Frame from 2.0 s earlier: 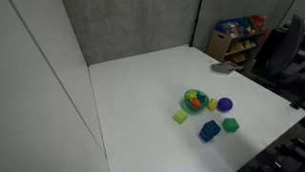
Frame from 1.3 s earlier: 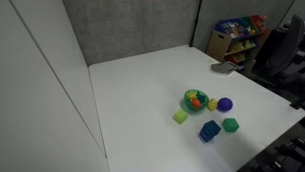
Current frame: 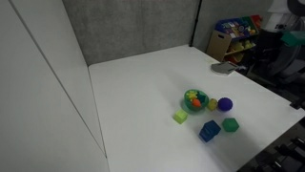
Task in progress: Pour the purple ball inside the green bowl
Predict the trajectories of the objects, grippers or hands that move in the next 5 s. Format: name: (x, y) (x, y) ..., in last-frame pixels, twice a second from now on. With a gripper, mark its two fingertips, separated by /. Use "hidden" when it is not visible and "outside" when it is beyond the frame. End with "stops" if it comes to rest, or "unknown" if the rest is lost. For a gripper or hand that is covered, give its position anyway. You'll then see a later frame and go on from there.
purple spiky ball: (225, 104) (225, 104) (225, 104) (225, 104) (225, 104) (225, 104) (225, 104) (224, 100) (221, 92) (216, 89) (211, 89)
gripper: (261, 73)/(245, 75) (254, 83)/(237, 85) (253, 85)/(237, 88) (246, 85)/(232, 89) (237, 92)/(225, 97) (233, 99)/(222, 103) (230, 101)/(219, 105) (228, 98)/(219, 101) (225, 89)/(217, 92) (217, 87)/(208, 90) (210, 84)/(201, 88)

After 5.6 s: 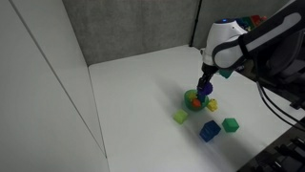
purple spiky ball: (205, 88) (206, 87) (206, 88) (204, 92) (202, 94) stops
gripper: (207, 84)/(201, 90) (207, 83)/(206, 90) (205, 83)/(206, 91) (202, 88)/(205, 95) (199, 91)/(202, 97) (198, 88)/(202, 96) (198, 85)/(201, 93) (197, 81)/(200, 90) (201, 73)/(201, 82) (214, 67)/(211, 75) (237, 63)/(229, 69)

